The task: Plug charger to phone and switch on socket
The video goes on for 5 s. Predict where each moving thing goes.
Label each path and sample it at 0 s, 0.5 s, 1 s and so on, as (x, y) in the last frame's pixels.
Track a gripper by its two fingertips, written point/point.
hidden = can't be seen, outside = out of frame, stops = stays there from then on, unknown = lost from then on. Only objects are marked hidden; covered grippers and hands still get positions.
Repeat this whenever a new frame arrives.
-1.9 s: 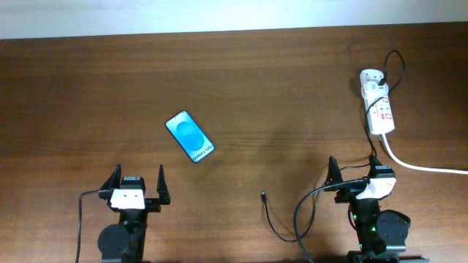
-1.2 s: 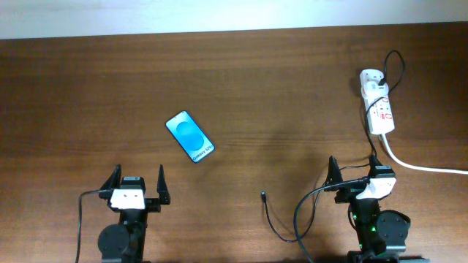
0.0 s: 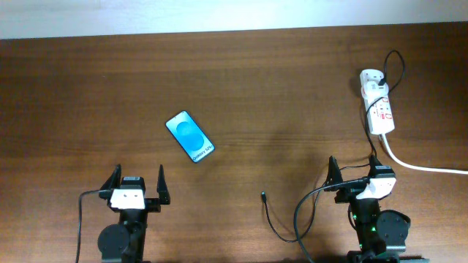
smartphone with blue screen: (190, 137) (190, 137) (190, 137) (190, 137) (190, 137) (190, 137) (190, 137) (189, 137) (189, 137) (198, 125) (213, 120)
robot's left gripper: (120, 167)/(160, 167) (120, 171)/(159, 169) (116, 156)/(157, 156) (150, 149)/(185, 160) (141, 122)/(177, 115) (170, 130)/(198, 113) (175, 145)/(201, 129) (178, 144)/(197, 131) (178, 144)/(197, 131) (189, 133)/(209, 120) (206, 126)/(226, 111)
robot's right gripper: (332, 157)/(370, 156) (332, 157)/(370, 156) (332, 157)/(370, 156) (332, 157)/(370, 156) (332, 157)/(370, 156) (332, 157)/(370, 156) (332, 157)/(370, 156) (332, 157)/(370, 156) (332, 157)/(370, 156) (331, 157)/(368, 156) (323, 146)/(333, 154)

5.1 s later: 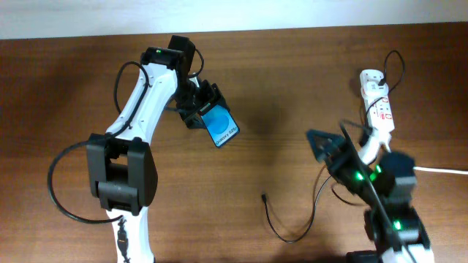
smartphone with blue screen: (216, 119) (226, 117) (229, 118) (233, 118) (243, 112) (235, 117) (217, 132) (213, 134) (213, 134) (212, 133) (211, 122)
robot's left gripper: (207, 125)/(227, 110) (220, 124)/(238, 106) (226, 125)/(243, 107) (221, 121)/(245, 99) (125, 93)/(161, 83) (180, 140)/(181, 116) (206, 131)/(202, 110) (214, 130)/(213, 121) (216, 130)/(215, 123) (214, 128)/(213, 122) (200, 132)/(200, 131)
robot's right gripper: (311, 133)/(323, 148) (242, 123)/(266, 135) (227, 115)/(240, 119) (235, 117)/(235, 117) (252, 108)/(252, 109) (243, 115)/(243, 116) (220, 136)/(220, 137) (221, 132)/(221, 132) (217, 130)/(217, 131) (215, 132)/(215, 132) (225, 135)/(251, 146)

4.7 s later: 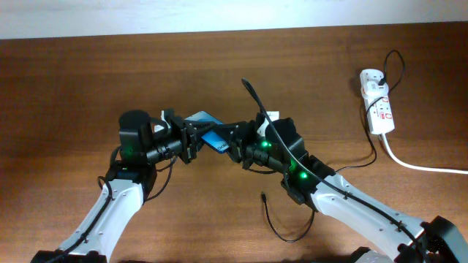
smartphone with blue screen: (211, 132) (211, 113) (210, 108) (209, 107) (215, 100) (220, 96) stops
black charger cable: (346, 167) (346, 167) (346, 167) (342, 164) (337, 154) (334, 151) stops
robot's left gripper: (214, 126)/(213, 125) (208, 100)/(208, 99) (216, 104)/(216, 103) (216, 104)/(216, 103) (224, 95)/(224, 95) (224, 87)/(224, 87) (231, 89)/(231, 88) (226, 87)/(226, 86) (226, 87)/(226, 86) stops
robot's right gripper: (214, 129)/(216, 136) (263, 151)/(298, 154) (262, 216)/(275, 211) (269, 208)/(270, 208) (241, 159)/(241, 159) (232, 154)/(232, 154) (236, 145)/(237, 145) stops

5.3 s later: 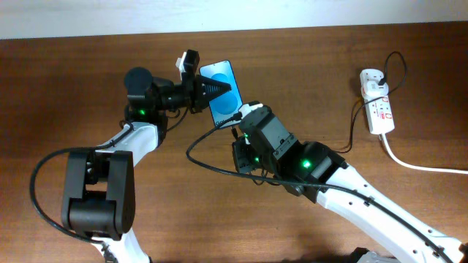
smartphone with blue screen: (222, 95) (222, 94) (222, 94) (222, 94) (222, 95) (221, 94) (221, 93) (214, 86) (210, 79) (216, 85) (234, 113)
robot's left gripper: (230, 88)/(230, 87) (230, 88)/(230, 87) (230, 88)/(230, 87) (230, 88)/(230, 87) (230, 88)/(230, 88) (230, 88)/(230, 88) (230, 88)/(230, 88) (229, 89)/(229, 88) (218, 77)/(218, 77) (227, 78)/(227, 78) (262, 113)/(263, 113)
robot's right gripper: (237, 144)/(237, 144) (238, 145)/(238, 145) (238, 147)/(238, 147) (237, 144)/(237, 144) (238, 145)/(239, 145) (238, 144)/(238, 144) (236, 142)/(237, 142) (226, 137)/(241, 131) (225, 128)/(226, 128) (210, 133)/(228, 122) (335, 141)/(386, 129)

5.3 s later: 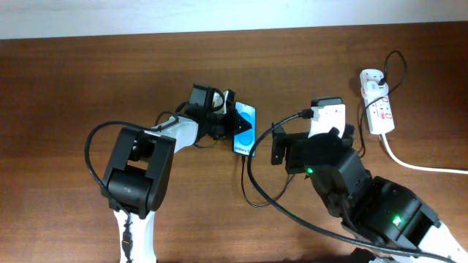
robot's left gripper: (249, 127)/(251, 126) (236, 133)/(258, 122) (234, 133)/(257, 122) (169, 95)/(204, 91) (114, 92)/(158, 81) (112, 94)/(156, 82) (88, 133)/(139, 114) (1, 73)/(52, 45) outside outside/(43, 159) (48, 243)/(98, 218)
robot's right gripper: (275, 126)/(321, 121) (332, 115)/(368, 134) (399, 106)/(399, 106) (397, 102)/(397, 102) (387, 96)/(387, 96) (384, 109)/(384, 109) (467, 70)/(467, 70) outside (404, 155)/(448, 149) outside (339, 150)/(376, 145)

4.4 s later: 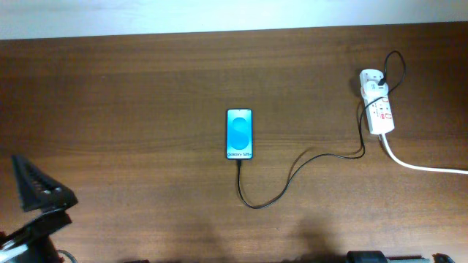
robot's left gripper: outside/(17, 153) (48, 243)/(98, 217) (48, 243)/(98, 218) (48, 243)/(98, 218) (48, 243)/(98, 218) (97, 169)/(143, 167) (117, 167)/(157, 167) stops
robot's right gripper: outside/(442, 251) (357, 156)/(401, 146) (330, 157)/(364, 157) (333, 158)/(372, 156) stops

